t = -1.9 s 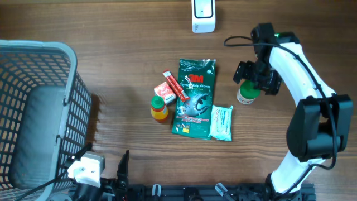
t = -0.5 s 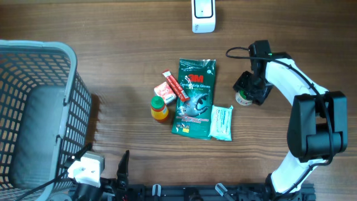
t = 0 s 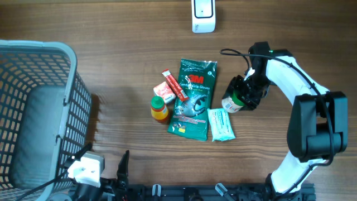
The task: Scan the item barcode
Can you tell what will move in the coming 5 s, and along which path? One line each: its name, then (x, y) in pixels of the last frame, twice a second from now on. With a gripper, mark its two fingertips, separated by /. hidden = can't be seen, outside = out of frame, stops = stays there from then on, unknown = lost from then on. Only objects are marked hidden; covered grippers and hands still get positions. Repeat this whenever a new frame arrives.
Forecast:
small white jar with green lid: (234, 102) (220, 109) (211, 126) (213, 127) (214, 123) (214, 115) (215, 87) (215, 32) (203, 13) (202, 10) hidden
robot's right gripper: (224, 99)/(238, 108) (208, 107)/(220, 117) (197, 129)/(211, 138) (199, 122)/(213, 130) (200, 121)/(214, 128) (200, 112)/(215, 117) (204, 80)/(220, 81) (204, 31)/(222, 29) (194, 13)/(210, 7) (196, 0)/outside outside

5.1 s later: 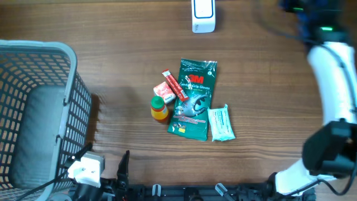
light teal wipes packet: (221, 123) (221, 123) (221, 123) (221, 123) (221, 123) (221, 123) (221, 123) (221, 123) (221, 123) (211, 123) (191, 117)
robot's right gripper: outside outside outside outside (237, 73)/(263, 81) (207, 120)/(225, 118) (210, 121)/(227, 119) (205, 123)/(222, 123) (212, 120)/(226, 120) (218, 121)/(221, 120) (192, 114)/(194, 114)

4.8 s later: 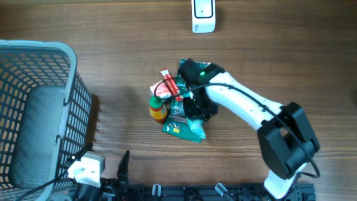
light teal wipes packet: (195, 122) (186, 111) (178, 101) (178, 101) (181, 103) (196, 112) (205, 107) (211, 48) (209, 11) hidden hidden
robot's right gripper: (192, 119)/(195, 119) (182, 110)/(183, 109) (176, 99)/(175, 99) (176, 98)/(175, 99) (176, 101)/(176, 102) (193, 109)/(193, 110) (207, 118)/(208, 117) (220, 40)/(223, 38) (207, 7)/(210, 5) outside (209, 7)/(212, 5)

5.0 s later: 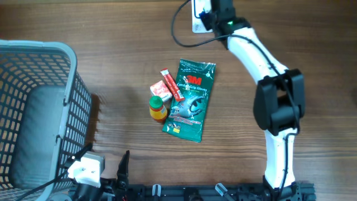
light teal wipes packet: hidden (354, 51) hidden (354, 88) stops
red and yellow sauce bottle with green cap: (158, 109) (158, 109) (158, 109) (158, 109) (158, 109) (158, 109) (158, 109) (158, 109) (159, 109) (172, 99) (216, 74)
robot's right gripper: (209, 7)/(212, 5) outside outside (345, 26)/outside (209, 54)/(231, 65) (150, 101)/(177, 100) (149, 109)/(178, 103) (144, 96)/(166, 78) (151, 111)/(164, 101) (161, 101)/(172, 96) (228, 57)/(241, 62)

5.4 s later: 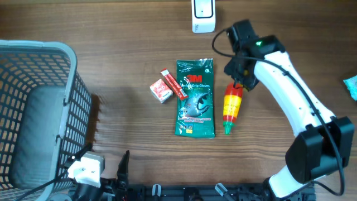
red and yellow sauce bottle with green cap: (232, 107) (231, 113) (229, 113) (221, 113) (208, 104) (199, 90) (202, 58) (206, 25) (258, 29) (321, 41) hidden
robot's right gripper: (234, 75)/(246, 84) (227, 85)/(245, 95) (223, 108)/(239, 114) (212, 109)/(224, 113) (196, 101)/(196, 100) (193, 96)/(190, 96) (192, 74)/(199, 73) (199, 19)/(211, 20) (197, 6)/(208, 9) (301, 27)/(310, 36) (355, 62)/outside

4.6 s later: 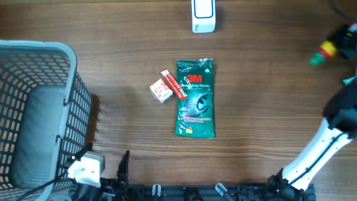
red and yellow sauce bottle with green cap: (334, 44) hidden hidden (354, 68) stops
small red and white packet: (161, 91) (161, 91) (161, 91) (161, 91) (161, 91) (161, 91) hidden (161, 91) (160, 91) (155, 86) (144, 110)
robot's right gripper: (330, 37)/(339, 47) (354, 60)/outside outside (174, 47)/(199, 58) (151, 101)/(172, 92) (152, 95)/(166, 88) (155, 93)/(169, 96) (155, 89)/(167, 97) (160, 96)/(162, 98) (163, 80)/(163, 80) (146, 92)/(146, 91)

